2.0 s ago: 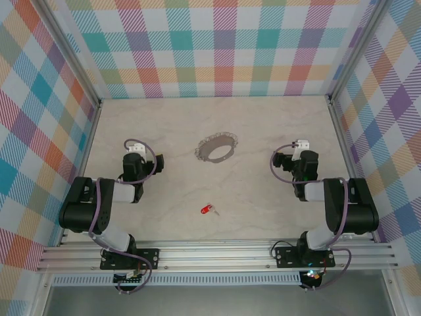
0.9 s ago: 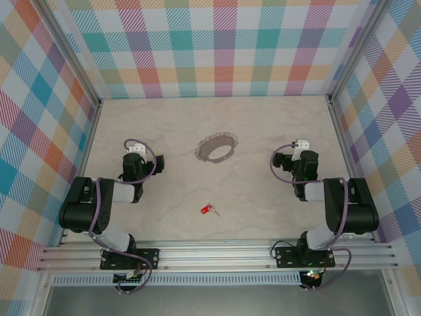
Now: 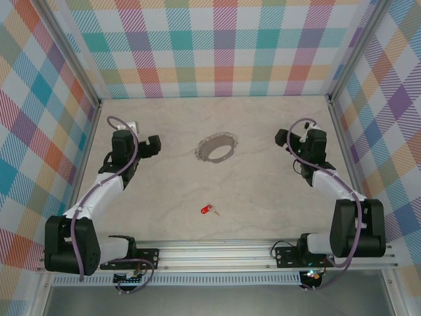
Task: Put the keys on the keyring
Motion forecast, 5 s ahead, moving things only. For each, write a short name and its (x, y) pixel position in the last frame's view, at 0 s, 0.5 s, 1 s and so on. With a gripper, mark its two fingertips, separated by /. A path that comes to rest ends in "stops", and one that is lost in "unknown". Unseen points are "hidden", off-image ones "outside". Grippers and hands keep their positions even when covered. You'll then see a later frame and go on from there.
metal plate with keyrings: (216, 147) (216, 147) (216, 147) (216, 147) (215, 150) (208, 162) stops
robot's left gripper: (132, 143)/(155, 139) (186, 141)/(207, 139) (211, 152)/(231, 151) (214, 153)/(233, 151) (208, 159)/(227, 157) (200, 162)/(220, 159) (203, 147)/(224, 143) (199, 146)/(220, 143) (196, 149)/(216, 145) (202, 149)/(216, 150) (214, 155)/(222, 160)
robot's right gripper: (281, 133)/(299, 141) (259, 145)/(268, 153) (254, 149)/(266, 158) (250, 152)/(261, 160) (249, 152)/(260, 160) (235, 154)/(245, 159) (222, 162)/(231, 166) (215, 152)/(224, 156) (218, 152)/(227, 155) (230, 162)/(242, 166) (249, 147)/(267, 155)

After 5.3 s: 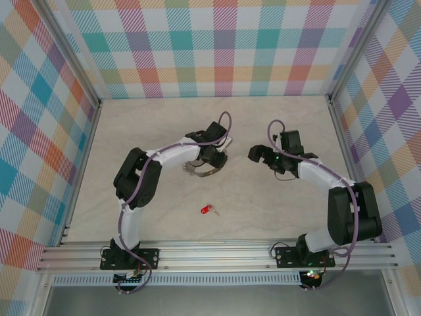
metal plate with keyrings: (205, 162) (205, 162) (205, 162) (206, 162) (223, 155) (241, 147) (241, 151) (247, 150) (242, 152) stops
robot's left gripper: (216, 159)/(222, 162) (220, 158)/(225, 161) (220, 159)/(225, 162) (222, 159)/(222, 159) (228, 148)/(228, 148) (237, 136)/(237, 136) (239, 138)/(239, 138) (242, 137)/(243, 137) stops
robot's right gripper: (251, 155)/(268, 163) (247, 158)/(262, 166) (247, 157)/(262, 166) (247, 157)/(262, 166) (246, 156)/(258, 165) (250, 142)/(255, 145) (248, 137)/(250, 138) (247, 133)/(249, 134) stops

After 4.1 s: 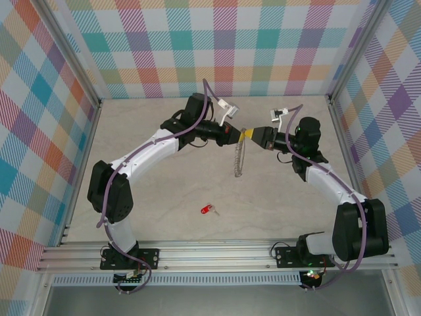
metal plate with keyrings: (240, 153) (241, 152) (241, 151) (241, 150) (241, 153) (241, 149) (241, 148) (241, 140) (241, 138) (242, 144) (241, 140)
robot's left gripper: (243, 136)/(243, 136) (243, 136)/(243, 136) (243, 136)/(243, 136) (244, 136)/(244, 136) (243, 136)/(244, 136) (226, 121)/(237, 127) (224, 114)/(235, 119) (234, 120)/(239, 123) (238, 117)/(242, 120) (240, 117)/(243, 119) (242, 119)/(244, 121)
robot's right gripper: (246, 133)/(246, 134) (247, 133)/(248, 134) (248, 131)/(249, 133) (244, 131)/(245, 132) (244, 131)/(244, 131) (244, 132)/(244, 132) (247, 123)/(247, 123) (248, 118)/(248, 118) stops

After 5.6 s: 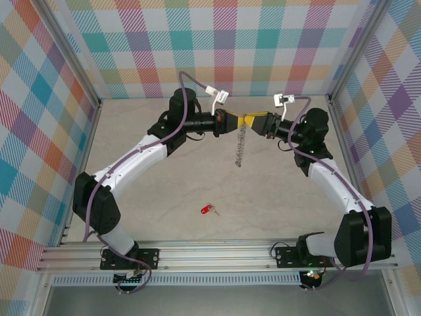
metal plate with keyrings: (241, 141) (245, 142) (246, 149) (242, 145) (242, 144) (244, 137) (246, 131) stops
robot's left gripper: (244, 121)/(244, 121) (243, 123)/(243, 123) (245, 128)/(245, 128) (246, 127)/(246, 127) (246, 124)/(246, 125) (232, 112)/(237, 114) (240, 106)/(243, 107) (246, 109)/(249, 110) (246, 105)/(249, 107) (248, 103)/(251, 105) (250, 105)/(251, 106)
robot's right gripper: (246, 118)/(248, 116) (260, 119)/(262, 117) (254, 123)/(254, 122) (248, 126)/(248, 125) (248, 125)/(248, 125) (250, 115)/(250, 115) (255, 105)/(255, 105) stops

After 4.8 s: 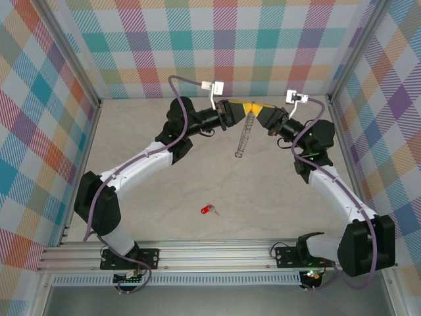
metal plate with keyrings: (245, 130) (249, 132) (247, 131) (248, 134) (247, 138) (246, 140) (246, 144) (247, 143) (246, 143) (247, 144) (248, 146)
robot's left gripper: (250, 105)/(251, 106) (250, 105)/(251, 106) (249, 108)/(251, 109) (249, 109)/(249, 109) (249, 117)/(249, 117) (251, 115)/(251, 115) (251, 124)/(251, 124) stops
robot's right gripper: (252, 106)/(252, 106) (253, 106)/(253, 106) (252, 107)/(252, 107) (251, 107)/(252, 107) (260, 110)/(262, 110) (262, 124)/(264, 122) (260, 127)/(262, 125) stops

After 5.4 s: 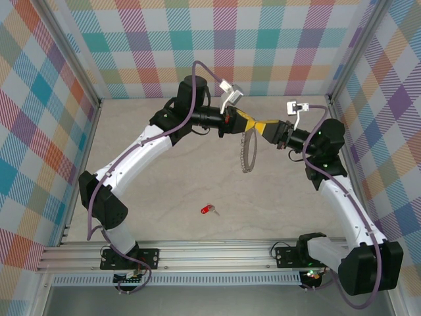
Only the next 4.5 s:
metal plate with keyrings: (249, 147) (248, 147) (248, 142) (249, 128) (247, 128) (248, 127) (247, 123) (249, 126) (255, 131) (254, 135)
robot's left gripper: (254, 124)/(254, 124) (250, 117)/(253, 121) (231, 107)/(237, 109) (236, 100)/(239, 102) (246, 101)/(248, 103) (250, 101)/(252, 102) (253, 100)/(254, 100) (253, 102)/(253, 102) (252, 110)/(252, 110) (250, 114)/(250, 114)
robot's right gripper: (256, 125)/(256, 124) (254, 124)/(255, 124) (254, 117)/(254, 117) (257, 105)/(257, 105) (255, 102)/(255, 102) (255, 101)/(255, 101) (255, 101)/(255, 101) (256, 102)/(257, 100) (266, 105)/(269, 103) (261, 113)/(262, 111)

